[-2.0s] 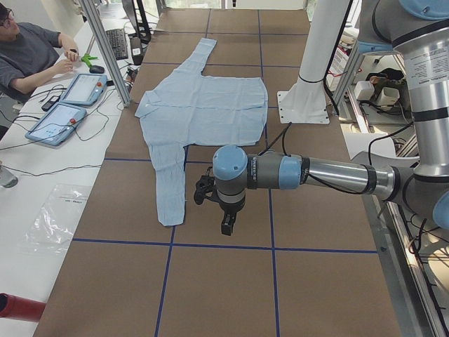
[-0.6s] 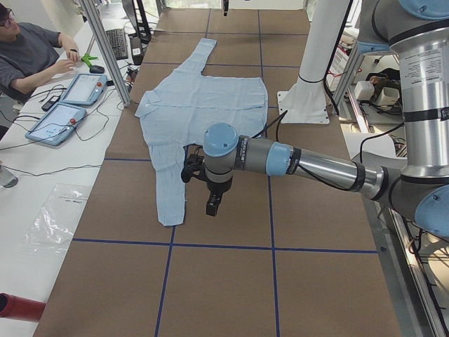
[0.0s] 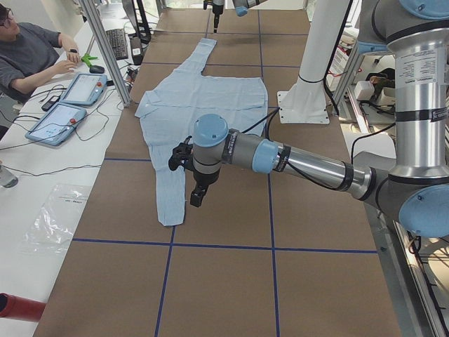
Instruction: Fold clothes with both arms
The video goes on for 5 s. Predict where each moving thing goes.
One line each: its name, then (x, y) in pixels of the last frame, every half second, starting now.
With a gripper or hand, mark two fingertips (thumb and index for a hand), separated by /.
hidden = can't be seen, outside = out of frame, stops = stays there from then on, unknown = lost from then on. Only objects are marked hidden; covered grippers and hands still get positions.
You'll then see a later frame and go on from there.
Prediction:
hand on the left: (73, 62)/(76, 67) (72, 62)/(75, 68) (72, 62)/(75, 68) (69, 62)/(72, 67) (66, 61)/(69, 65) (60, 61)/(64, 66) (57, 64)/(60, 68) stops
hand on the right: (69, 60)/(74, 63) (68, 60)/(73, 64) (68, 61)/(73, 65) (67, 60)/(71, 65) (66, 60)/(69, 64) (60, 60)/(62, 65) stops
robot's left gripper: (198, 204)/(209, 182) (199, 205)/(210, 183) (199, 206)/(210, 185) (200, 207)/(211, 185) (200, 208)/(211, 186) (200, 208)/(211, 187) (200, 210)/(211, 188) (200, 211)/(211, 189) (201, 214)/(211, 192) (201, 218)/(211, 196) (199, 222)/(209, 200)
robot's right gripper: (215, 33)/(216, 28) (214, 42)/(215, 36) (212, 44)/(213, 40) (211, 44)/(211, 43) (209, 43)/(209, 43) (200, 43)/(200, 43) (190, 59)/(190, 59) (187, 75)/(187, 75) (187, 94)/(187, 94) (191, 106)/(191, 105) (194, 115)/(192, 107)

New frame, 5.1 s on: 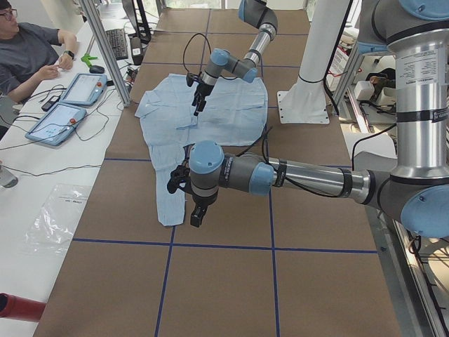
robot's left gripper: (198, 222)/(208, 199) (188, 212)/(199, 190) (183, 220)/(194, 198) (182, 234)/(188, 212) (172, 232)/(176, 214) (172, 226)/(177, 209) (176, 224)/(180, 210) (179, 225)/(182, 213) (181, 223)/(183, 215) (179, 210)/(179, 209) (172, 172)/(172, 172)
robot's right gripper: (194, 115)/(193, 106) (187, 97)/(188, 88) (185, 60)/(185, 52) (190, 30)/(187, 24) (193, 25)/(190, 19) stops

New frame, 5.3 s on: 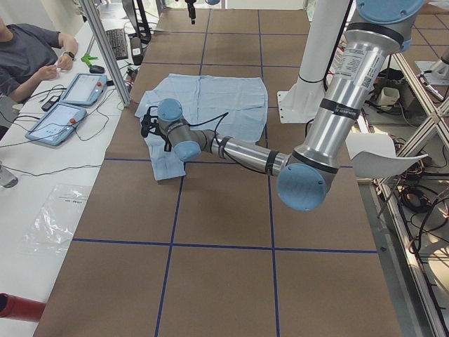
hand on the right: (58, 64)/(58, 69) (58, 64)/(58, 69) (58, 64)/(58, 69) (58, 64)/(58, 69) (58, 64)/(59, 69) (58, 64)/(59, 69) (58, 64)/(59, 69) (58, 63)/(59, 68) (55, 60)/(57, 65) (53, 57)/(55, 62) (47, 48)/(48, 52)
robot's left gripper: (170, 145)/(170, 145) (186, 102)/(186, 102) (194, 83)/(194, 83) (201, 84)/(201, 83) (213, 87)/(212, 82) (218, 89)/(216, 75) (222, 99)/(222, 85) (228, 111)/(229, 97) (237, 130)/(238, 115) (244, 144)/(245, 130) (251, 147)/(251, 136)
robot's right gripper: (194, 25)/(191, 18) (194, 25)/(191, 19) (194, 25)/(192, 19) (194, 25)/(192, 19) (194, 25)/(192, 19) (194, 25)/(192, 19) (199, 34)/(199, 27) (219, 51)/(220, 44) (240, 56)/(241, 50) (249, 62)/(250, 55) (250, 63)/(251, 56)

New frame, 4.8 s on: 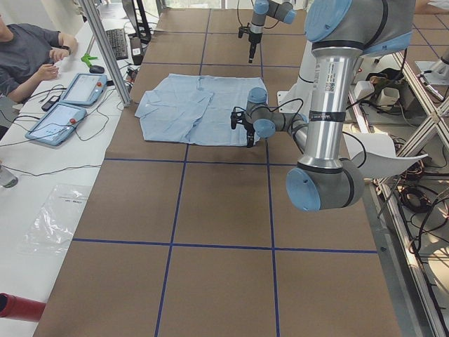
light blue shirt: (203, 111) (203, 111) (203, 111) (203, 111) (203, 110) (203, 110) (203, 110) (203, 110) (210, 107) (218, 105) (226, 103)
hand on the right: (51, 55)/(54, 60) (38, 33)/(35, 33) (27, 19)/(21, 14) (24, 23)/(17, 18) stops
robot's left gripper: (248, 147)/(248, 135) (254, 146)/(254, 139) (255, 142)/(255, 141) (255, 141)/(255, 141) (256, 139)/(256, 139) (257, 135)/(257, 135) (257, 135)/(257, 135) (257, 135)/(257, 135) (257, 135)/(257, 135) (263, 132)/(263, 132) (290, 115)/(290, 115)
robot's right gripper: (250, 63)/(251, 56) (250, 63)/(251, 56) (251, 63)/(252, 56) (253, 66)/(254, 59) (255, 72)/(256, 66) (255, 78)/(256, 73) (257, 81)/(258, 76) (258, 81)/(258, 78) (258, 79)/(258, 79) (264, 69)/(264, 69) (277, 46)/(277, 46)

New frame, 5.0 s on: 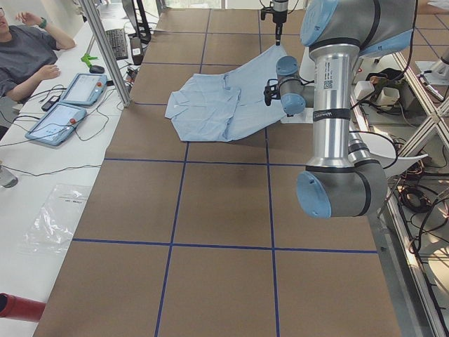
light blue shirt: (227, 103) (220, 104) (214, 105) (212, 105) (210, 106) (208, 107) stops
hand on the left: (55, 65)/(60, 69) (55, 65)/(60, 69) (55, 65)/(60, 69) (55, 65)/(60, 69) (55, 65)/(60, 69) (55, 65)/(60, 69) (54, 64)/(58, 69) (51, 62)/(55, 68) (48, 64)/(52, 69) (45, 66)/(48, 70) (44, 68)/(47, 72)
hand on the right: (22, 21)/(15, 16) (22, 22)/(15, 17) (22, 22)/(15, 18) (16, 22)/(10, 18) (11, 22)/(6, 17) (5, 22)/(1, 16) (13, 27)/(8, 25) (26, 35)/(21, 40) (32, 45)/(30, 50) (38, 54)/(38, 60) (44, 62)/(45, 67)
robot's left gripper: (289, 116)/(289, 115) (266, 102)/(266, 101) (230, 94)/(230, 94) (207, 101)/(207, 101) (193, 116)/(193, 116) (188, 124)/(188, 124) (183, 125)/(183, 125) (183, 127)/(183, 127) (186, 134)/(189, 124) (204, 141)/(208, 126) (225, 143)/(226, 128)
robot's right gripper: (277, 46)/(277, 46) (263, 41)/(263, 41) (235, 37)/(235, 37) (214, 50)/(214, 50) (204, 62)/(204, 62) (201, 64)/(201, 64) (197, 61)/(197, 61) (200, 66)/(200, 66) (197, 67)/(200, 61) (196, 64)/(199, 56) (196, 65)/(199, 56)

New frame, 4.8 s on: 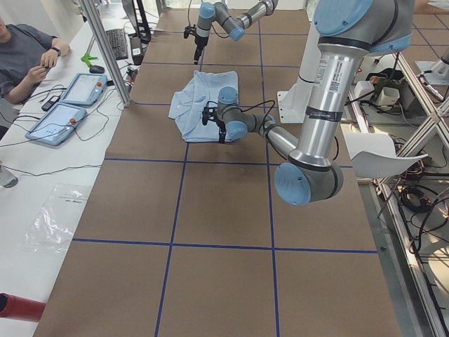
light blue shirt: (206, 107) (206, 107) (208, 110) (209, 115) (205, 126) (197, 132) (188, 135) (182, 137) stops
robot's left gripper: (221, 142)/(223, 128) (229, 141)/(229, 131) (233, 135)/(233, 135) (228, 148)/(228, 148) (188, 161)/(188, 161) (154, 155)/(154, 155) (137, 152)/(139, 149) (140, 155)/(148, 141) (144, 153)/(152, 138) stops
robot's right gripper: (196, 64)/(199, 56) (196, 65)/(199, 57) (196, 65)/(199, 57) (197, 66)/(200, 58) (196, 68)/(199, 60) (196, 69)/(199, 61) (195, 70)/(198, 63) (193, 86)/(199, 78) (191, 99)/(199, 92) (190, 104)/(198, 98) (191, 108)/(198, 103)

